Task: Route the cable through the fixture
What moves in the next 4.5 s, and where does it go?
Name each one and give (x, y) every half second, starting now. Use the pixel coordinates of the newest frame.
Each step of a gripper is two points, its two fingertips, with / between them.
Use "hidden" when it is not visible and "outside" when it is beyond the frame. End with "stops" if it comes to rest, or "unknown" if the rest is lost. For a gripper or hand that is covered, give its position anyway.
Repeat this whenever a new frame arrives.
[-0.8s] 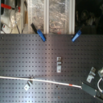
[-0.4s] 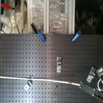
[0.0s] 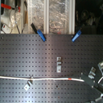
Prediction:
white cable with red mark: (46, 79) (45, 77) (42, 75) (42, 75) (41, 75) (41, 75) (41, 75) (40, 75) (38, 75) (36, 75)
robot gripper: (92, 83)/(91, 85) (90, 78)/(88, 79) (83, 75)/(81, 77) (83, 75)/(82, 77) (82, 73)/(81, 75) (82, 73)/(81, 75) (82, 73)/(81, 75) (80, 73)/(79, 75) (76, 77)/(75, 79) (71, 78)/(70, 80)

